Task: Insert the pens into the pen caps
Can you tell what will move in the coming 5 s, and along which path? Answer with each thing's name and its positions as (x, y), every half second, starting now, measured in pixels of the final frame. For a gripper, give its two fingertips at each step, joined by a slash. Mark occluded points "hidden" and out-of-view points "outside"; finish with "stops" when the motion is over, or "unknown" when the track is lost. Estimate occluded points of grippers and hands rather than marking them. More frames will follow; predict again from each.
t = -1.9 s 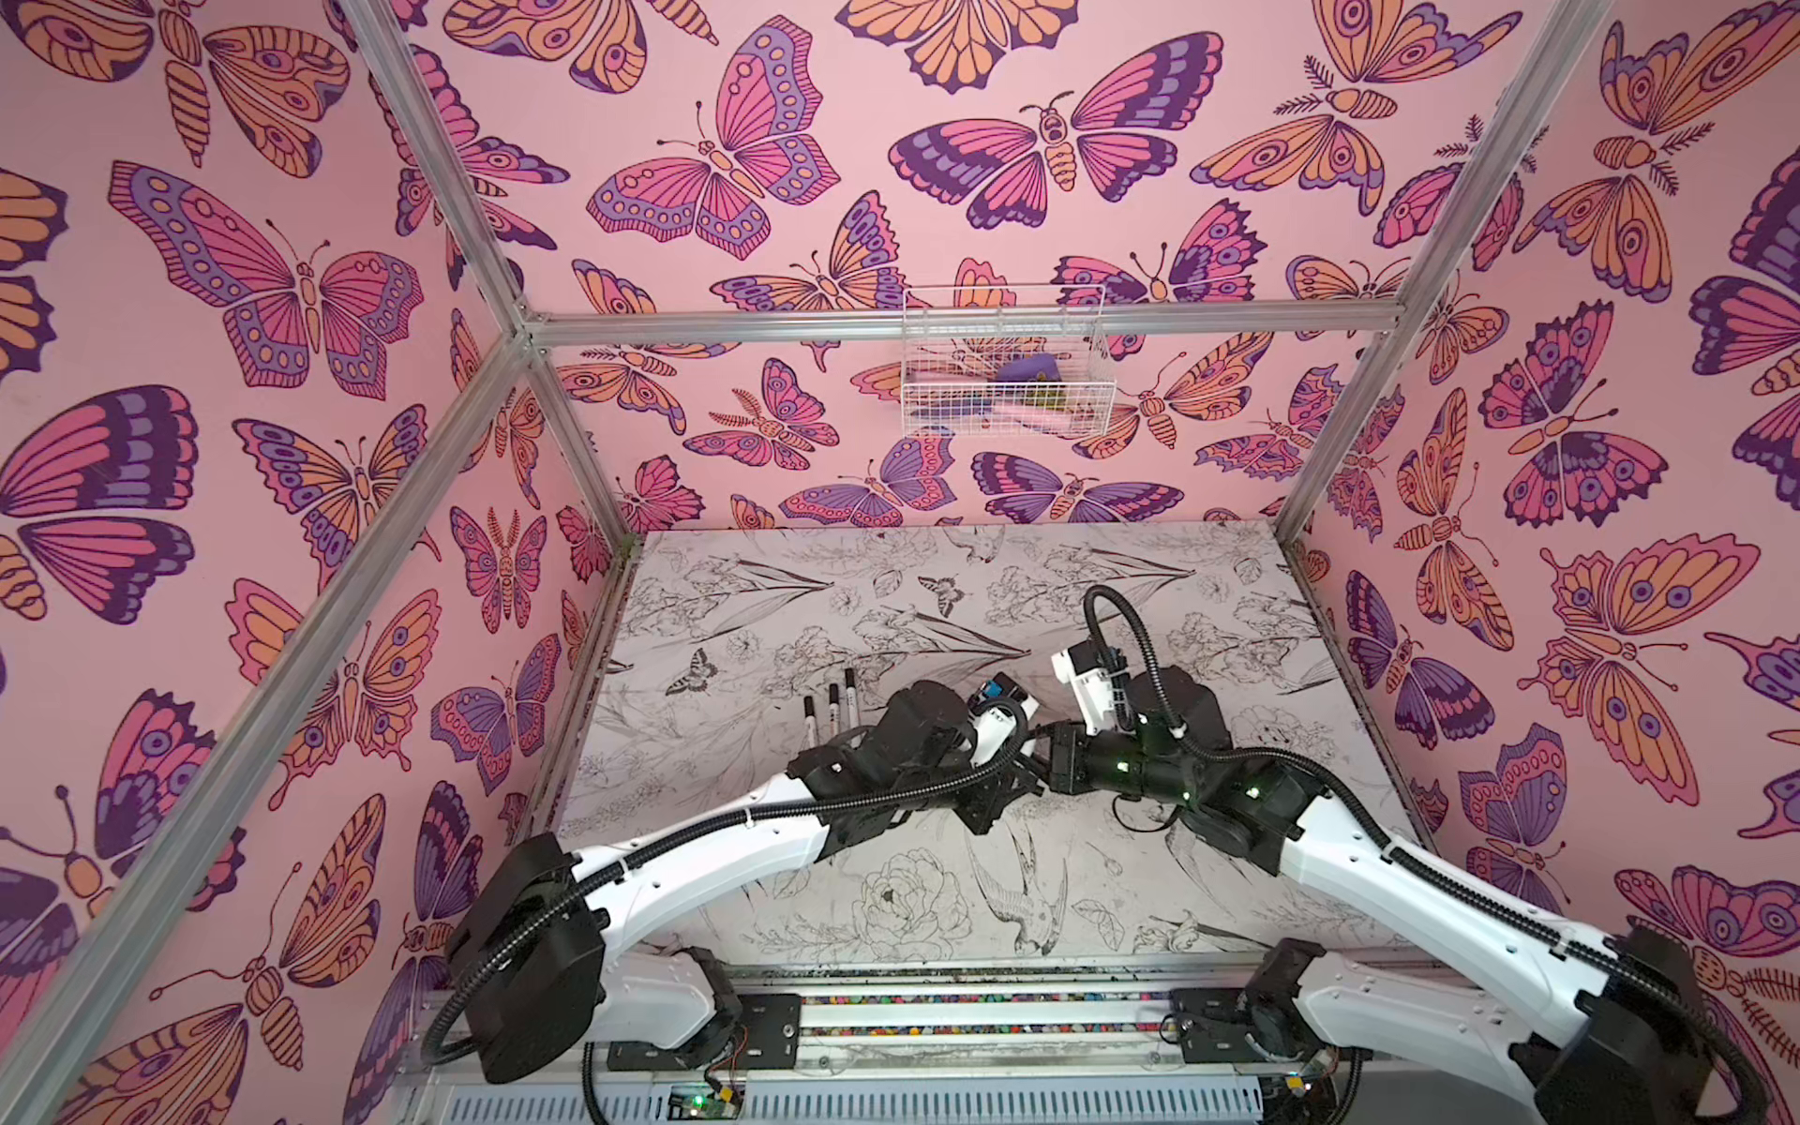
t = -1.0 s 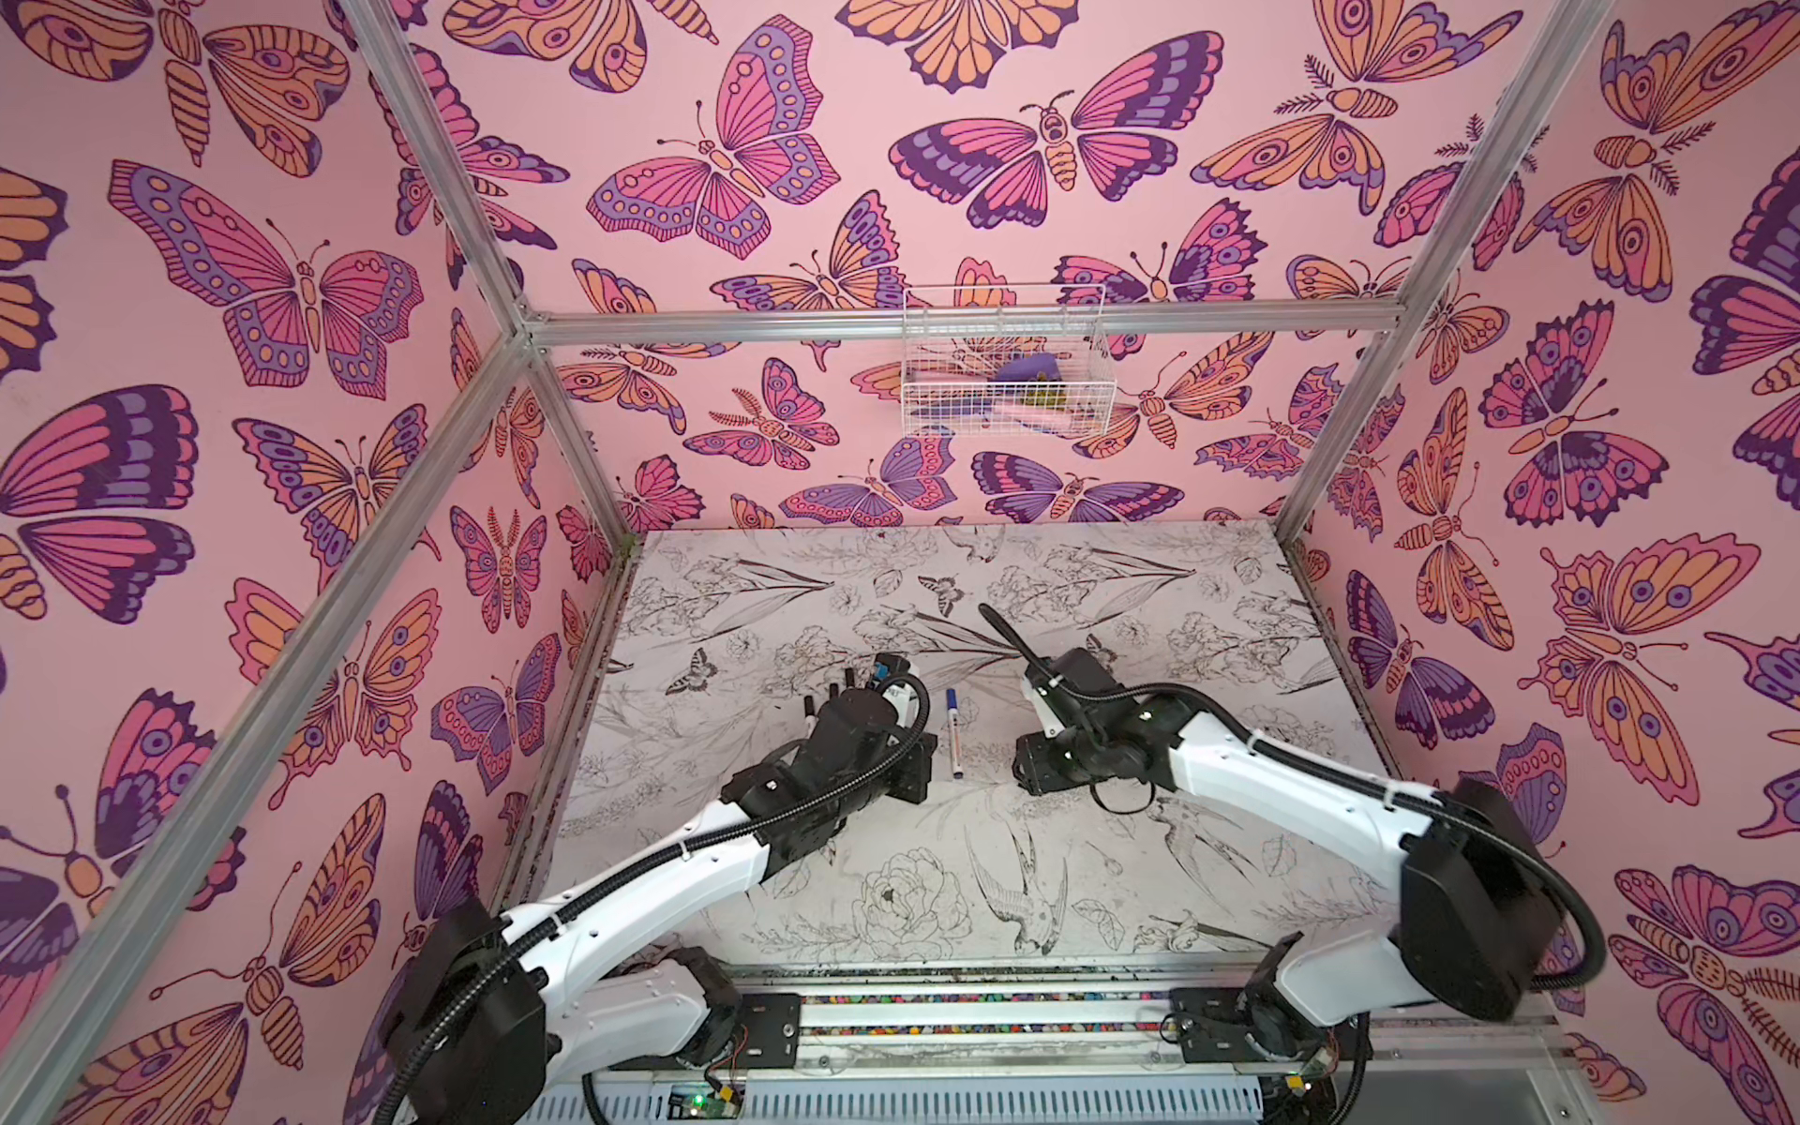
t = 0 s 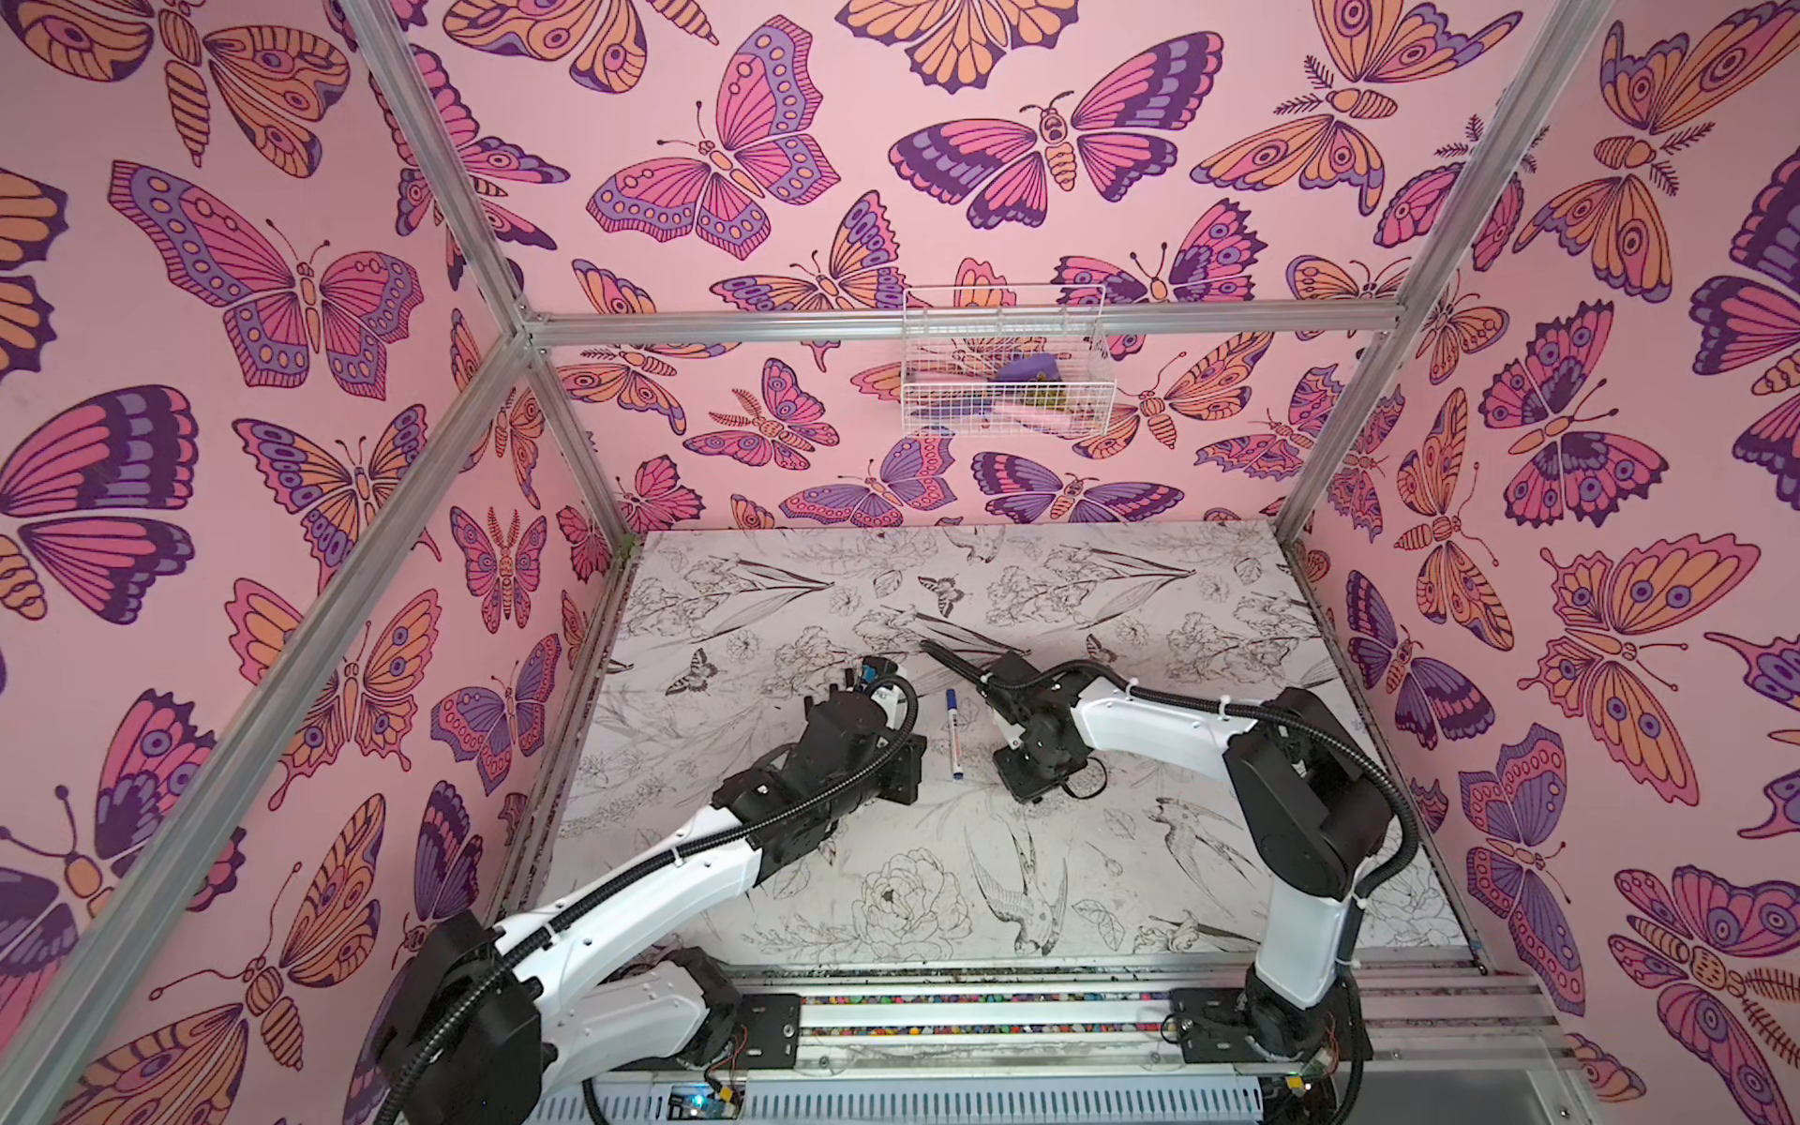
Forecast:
black pen cap: hidden hidden (1043, 699) (1021, 697) (1012, 705) stops
left gripper: (908, 799)/(894, 796) (959, 789)/(945, 781) (998, 785)/(982, 772) (1010, 789)/(992, 776) (1012, 786)/(993, 774) (1012, 781)/(993, 770) (1016, 766)/(996, 754) (1018, 757)/(998, 746) stops
right gripper: (1012, 790)/(1027, 799) (1036, 728)/(1042, 738) (1043, 685)/(1043, 697) (1018, 683)/(1018, 695) (1010, 693)/(1010, 702) (1005, 699)/(1005, 709) (1007, 692)/(1007, 703) (1009, 689)/(1009, 701) (1008, 694)/(1008, 706) stops

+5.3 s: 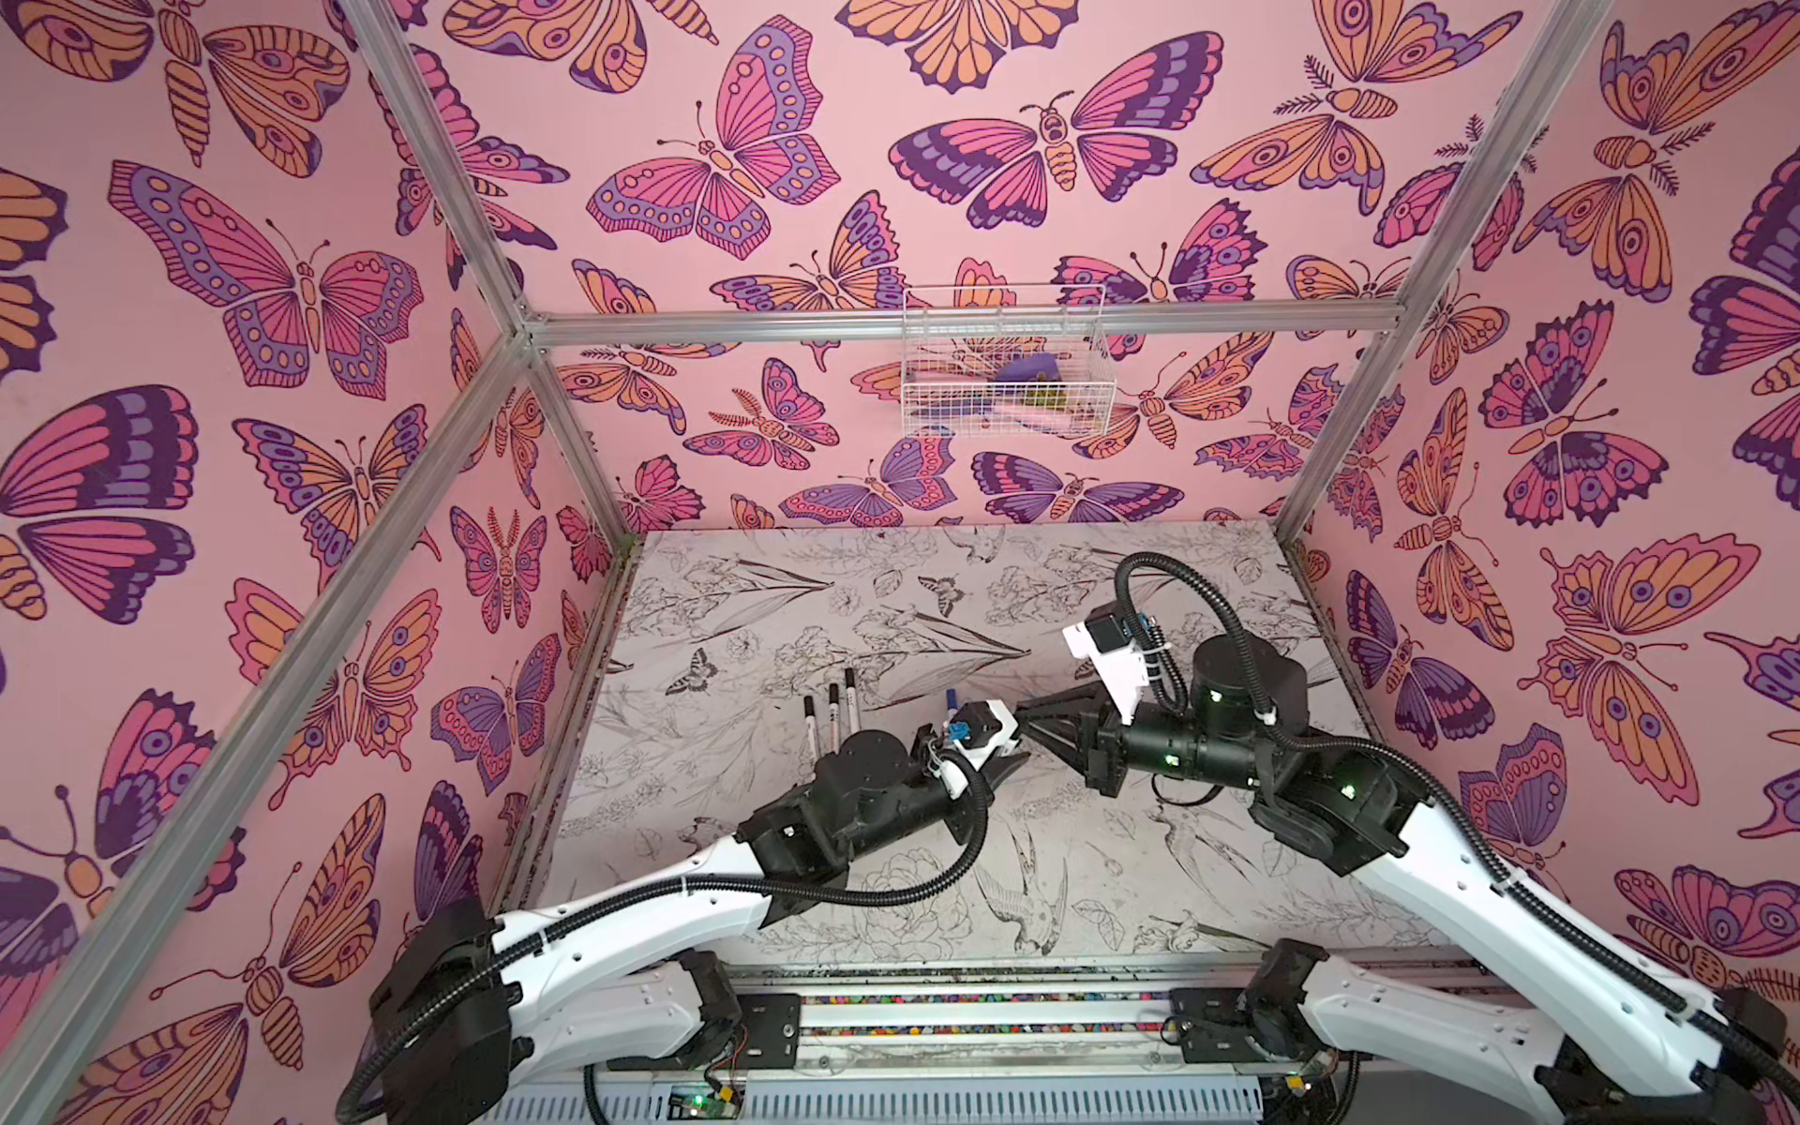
white marker pen: (1004, 745) (1001, 728) (1000, 733) (1007, 745) (1007, 742) (1007, 737) (1012, 726) (1015, 719) stops
black pen cap: (1018, 717) (1012, 695) (1011, 700) (1018, 716) (1017, 706) (1013, 703) (1018, 692) (1023, 683) (1027, 681) stops
left gripper: (1027, 754)/(1004, 742) (1018, 728)/(998, 720) (1019, 731)/(999, 723) (1024, 751)/(1004, 740) (1027, 750)/(1007, 739) (1027, 743)/(1007, 731) (1032, 728)/(1012, 720) (1035, 719)/(1015, 711) stops
right gripper: (1015, 709)/(1015, 720) (1015, 754)/(1010, 782) (1033, 728)/(1019, 758) (1020, 704)/(1010, 729) (1014, 692)/(1009, 716) (1007, 692)/(1007, 706) (1012, 681)/(1012, 692) (1020, 669)/(1017, 680) (1025, 670)/(1024, 682) (1020, 669)/(1020, 680) (1015, 657)/(1015, 668)

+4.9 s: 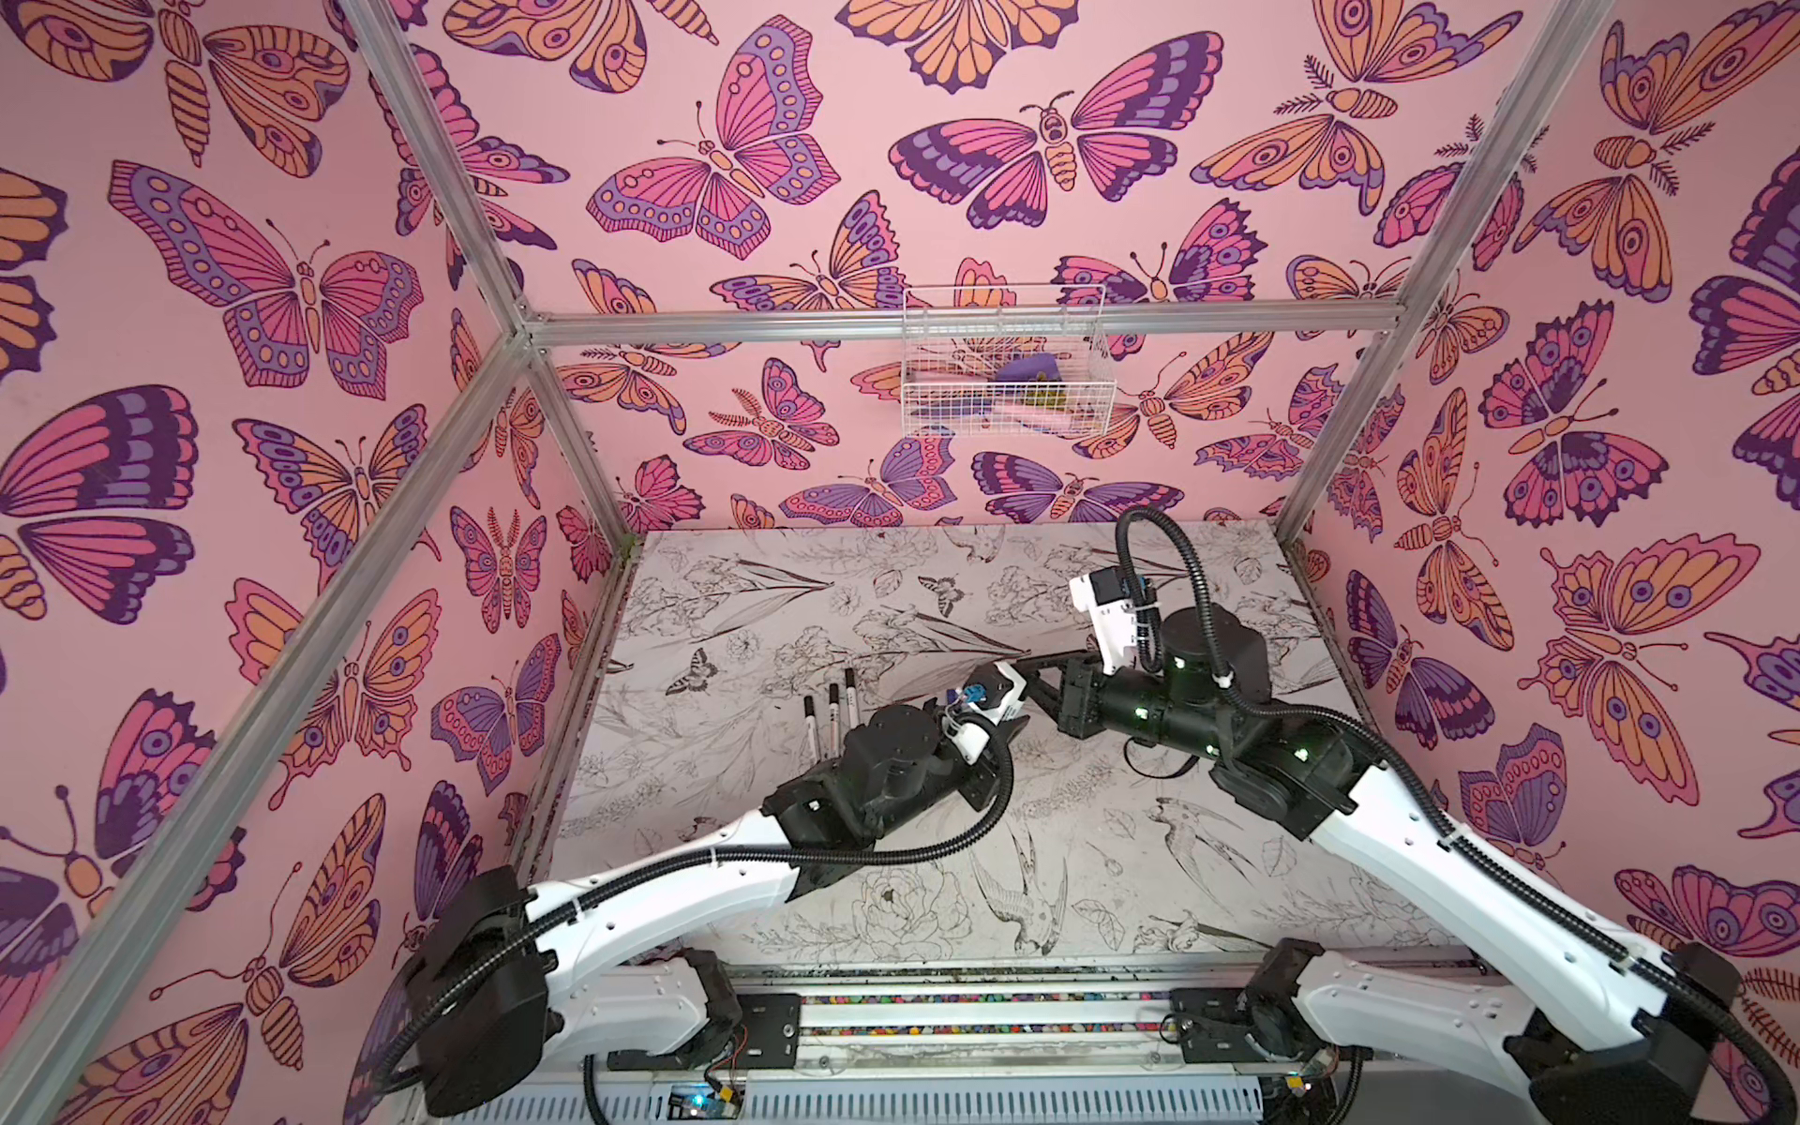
white marker pen: (1012, 709) (1027, 678) hidden hidden (1021, 762) (1034, 758) (1044, 754) (970, 757) (902, 751) stops
black pen cap: (1018, 672) (1032, 641) hidden hidden (1027, 728) (1037, 722) (1044, 716) (974, 722) (905, 715) hidden (903, 714)
left gripper: (1027, 720)/(1010, 709) (1038, 692)/(1021, 681) (1035, 737)/(1021, 723) (1032, 764)/(1018, 750) (1039, 785)/(1023, 768) (1058, 783)/(1040, 769) (1072, 778)/(1052, 767) (991, 770)/(972, 761) (916, 773)/(897, 770) (930, 758)/(892, 757) (750, 722)/(702, 725)
right gripper: (1012, 661)/(1012, 672) (1029, 630)/(1029, 641) (1032, 681)/(1029, 700) (1030, 703)/(1027, 725) (1022, 716)/(1017, 736) (1028, 709)/(1025, 726) (1036, 698)/(1036, 713) (1053, 689)/(1048, 703) (1068, 702)/(1065, 714) (1082, 706)/(1079, 717) (1172, 735)/(1164, 762)

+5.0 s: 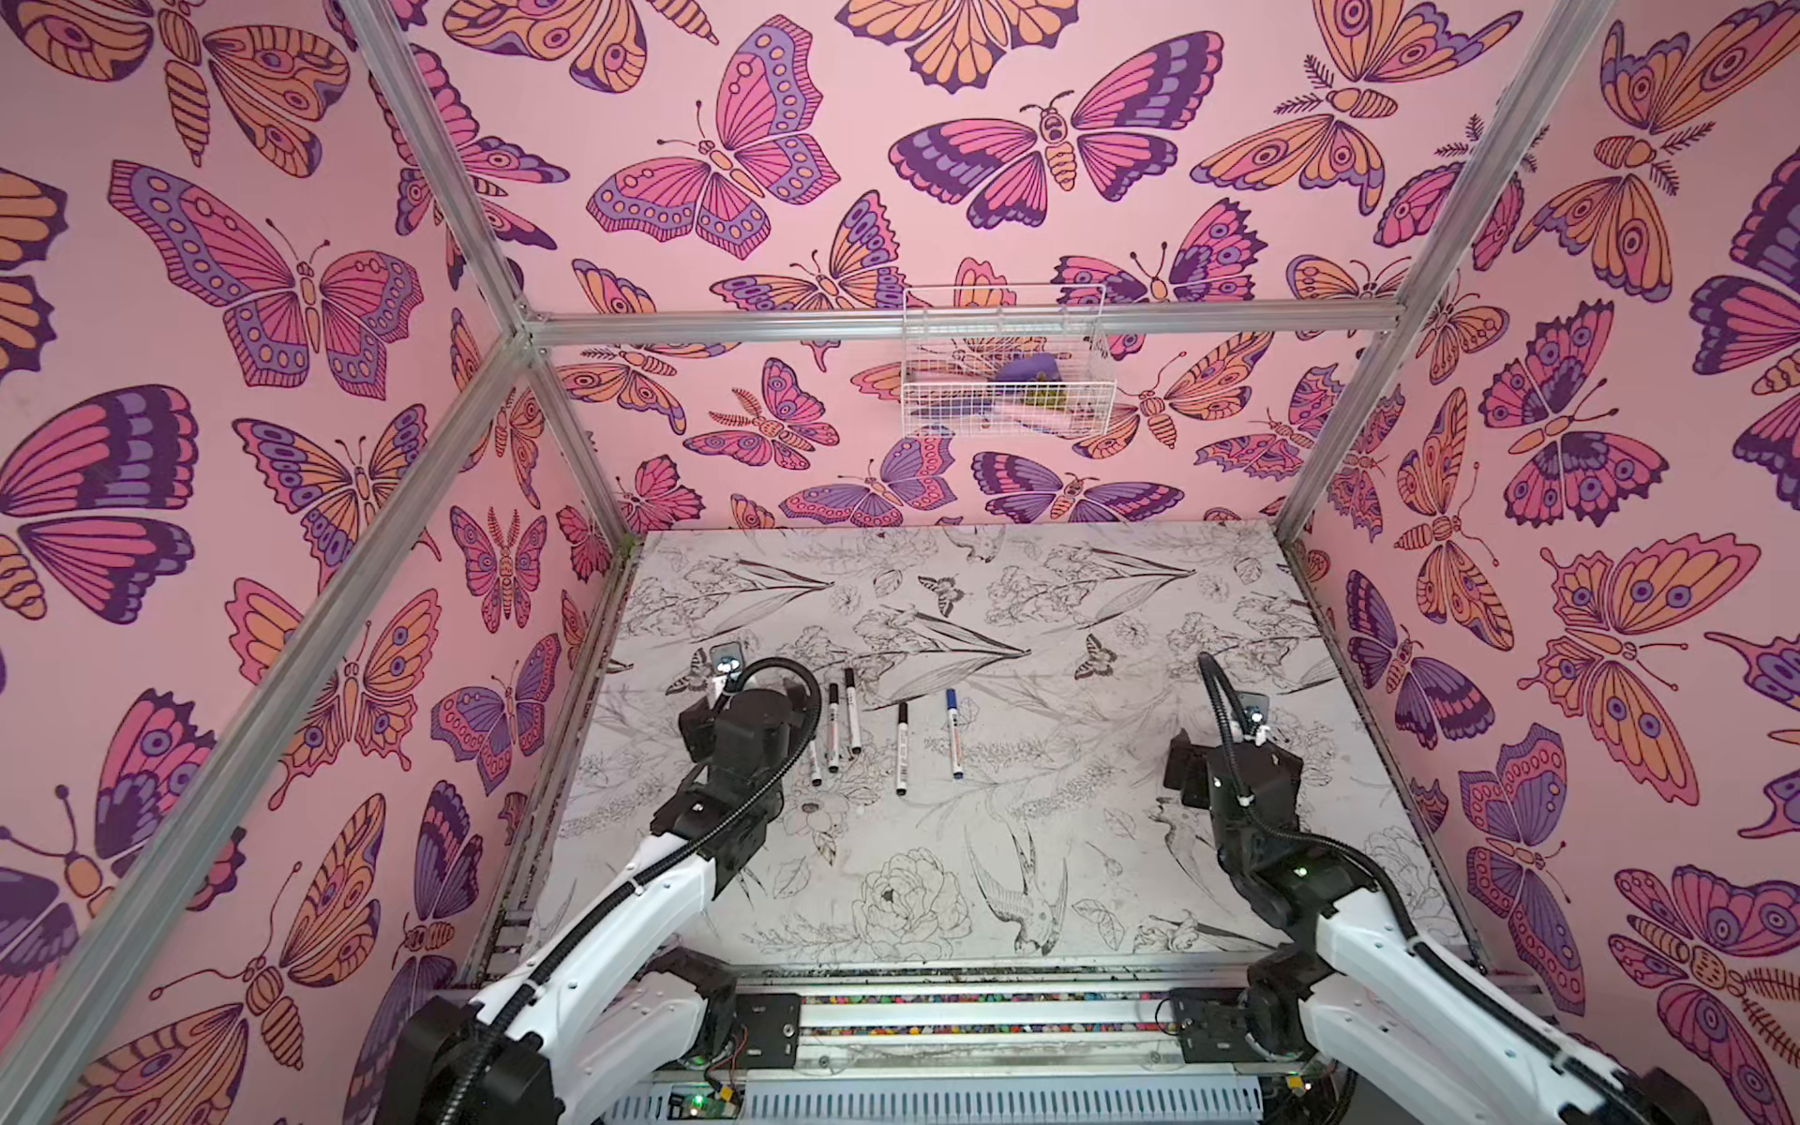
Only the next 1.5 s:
right gripper: (1178, 737)/(1170, 765) (1173, 703)/(1164, 728) (1178, 691)/(1169, 718) (1181, 683)/(1173, 712)

